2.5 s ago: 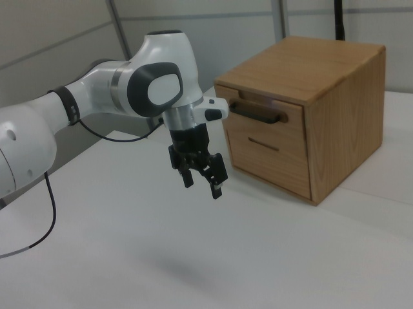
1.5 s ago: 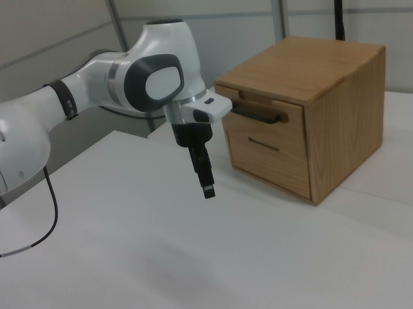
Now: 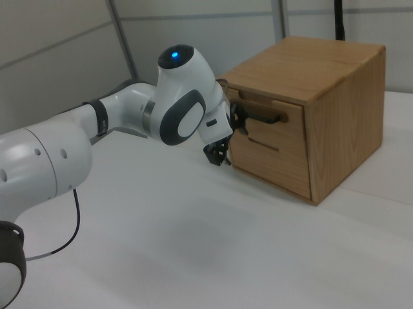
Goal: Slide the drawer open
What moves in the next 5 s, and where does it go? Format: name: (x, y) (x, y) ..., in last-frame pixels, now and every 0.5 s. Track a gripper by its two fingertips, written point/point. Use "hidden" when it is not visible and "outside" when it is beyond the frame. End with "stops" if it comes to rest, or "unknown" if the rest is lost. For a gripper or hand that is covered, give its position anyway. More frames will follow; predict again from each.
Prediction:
wooden drawer with black handle: (293, 106) (293, 106) (293, 106) (293, 106) (293, 106) (292, 106) (287, 110) (280, 115) (270, 122) (259, 129) (249, 137)
gripper: (229, 164)/(245, 136) (225, 135)/(236, 105) (242, 132)/(249, 101) (246, 131)/(250, 112) (252, 120)/(253, 114) (252, 120)/(253, 114) (245, 125)/(246, 119) (233, 132)/(235, 127) (222, 141)/(224, 135) (215, 150)/(217, 144) (206, 166)/(209, 161)

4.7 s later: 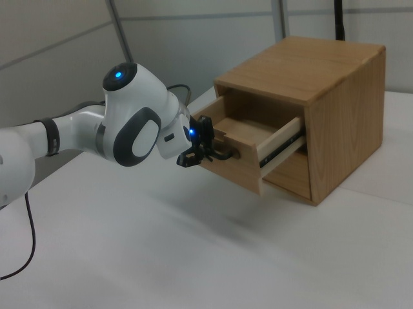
wooden drawer with black handle: (254, 133) (244, 140) (237, 145) stops
gripper: (211, 159)/(214, 154) (200, 170)/(204, 164) (186, 173)/(189, 168) (184, 167)/(186, 164) (162, 172)/(178, 155) (150, 187)/(166, 161) (160, 188)/(160, 163) (175, 190)/(162, 170) (184, 191)/(162, 175) (190, 198)/(165, 184) (189, 203)/(164, 189)

